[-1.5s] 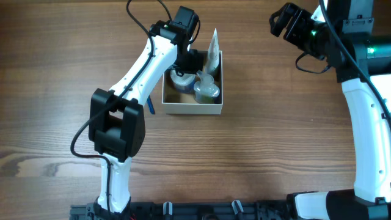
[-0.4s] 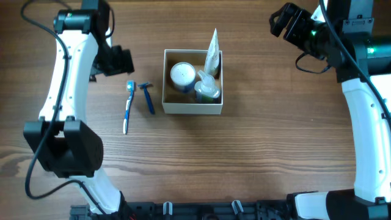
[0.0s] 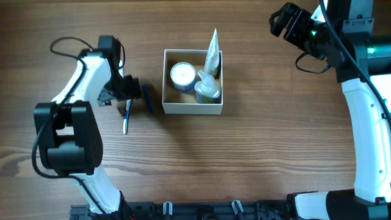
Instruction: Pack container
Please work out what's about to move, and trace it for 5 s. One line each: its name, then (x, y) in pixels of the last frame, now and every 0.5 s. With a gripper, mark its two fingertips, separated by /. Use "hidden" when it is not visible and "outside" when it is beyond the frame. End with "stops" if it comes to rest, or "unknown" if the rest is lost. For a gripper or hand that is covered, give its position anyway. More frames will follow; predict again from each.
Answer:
blue and white toothbrush: (128, 106) (129, 108) (129, 110) (140, 90) (162, 74) (169, 76) (172, 79) stops
robot's left gripper: (113, 104)/(137, 99) (119, 101)/(134, 99) (126, 103)/(130, 103) (133, 84)/(134, 84) (168, 58)/(168, 58) (166, 66)/(170, 67) (150, 66)/(167, 69) (126, 92)/(144, 86) (136, 98)/(148, 94) (139, 98)/(147, 95) (142, 101)/(143, 101)

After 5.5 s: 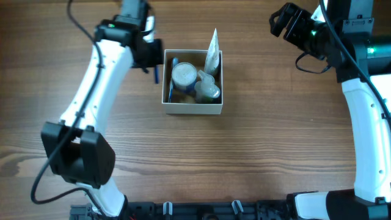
blue disposable razor: (155, 66) (169, 76) stops
robot's left gripper: (157, 59)/(157, 59) (169, 68)/(171, 68) (156, 64)/(170, 66) (91, 70)/(123, 61) (90, 77)/(123, 68) (61, 47)/(102, 39) (81, 116)/(117, 110) (103, 132)/(134, 129) stops
robot's right gripper: (272, 19)/(302, 35) (272, 19)/(302, 35) (272, 19)/(302, 35) (272, 19)/(302, 35) (272, 19)/(302, 35) (272, 19)/(302, 35) (272, 19)/(302, 35) (272, 19)/(302, 35) (272, 19)/(302, 35) (272, 19)/(302, 35) (284, 36)/(322, 43)

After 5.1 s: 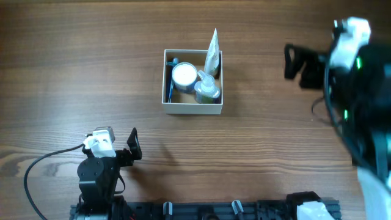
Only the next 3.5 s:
robot's right gripper: (288, 49)/(327, 52) (278, 111)/(312, 111) (272, 130)/(303, 129) (269, 129)/(299, 129) stops

